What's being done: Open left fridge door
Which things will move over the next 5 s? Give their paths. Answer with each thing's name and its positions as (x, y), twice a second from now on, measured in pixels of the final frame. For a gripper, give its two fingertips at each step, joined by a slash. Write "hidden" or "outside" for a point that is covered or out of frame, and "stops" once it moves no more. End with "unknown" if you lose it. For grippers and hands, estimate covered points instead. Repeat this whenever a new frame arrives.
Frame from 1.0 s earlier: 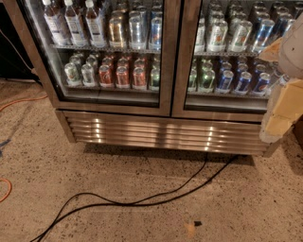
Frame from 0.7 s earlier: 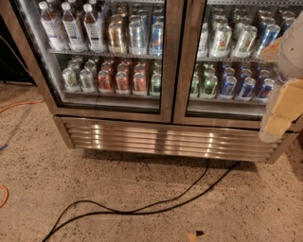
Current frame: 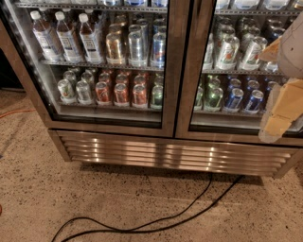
steel-framed glass fridge door: (98, 63) (98, 68) (98, 71) stops
robot gripper: (259, 56)/(266, 140) (259, 56)/(266, 140) (258, 57)/(265, 139) (238, 69)/(245, 143) (211, 78)/(223, 142) (197, 76)/(214, 136) (204, 64)/(224, 124) (209, 55)/(232, 116) (206, 49)/(238, 112) (204, 43)/(241, 108) (204, 45)/(234, 108)

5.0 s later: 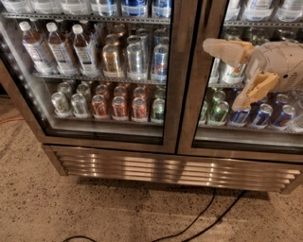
steel-framed glass fridge door: (98, 71) (98, 71) (98, 71) (98, 71) (110, 72) (122, 72) (122, 72) (124, 73) (122, 73) (119, 71) (116, 70)
robot gripper: (204, 45)/(234, 108) (206, 41)/(227, 99) (207, 36)/(220, 91) (206, 23)/(210, 70) (208, 14)/(206, 54) (213, 14)/(204, 50) (213, 14)/(194, 38) (201, 21)/(193, 30) (196, 24)/(192, 28) stops

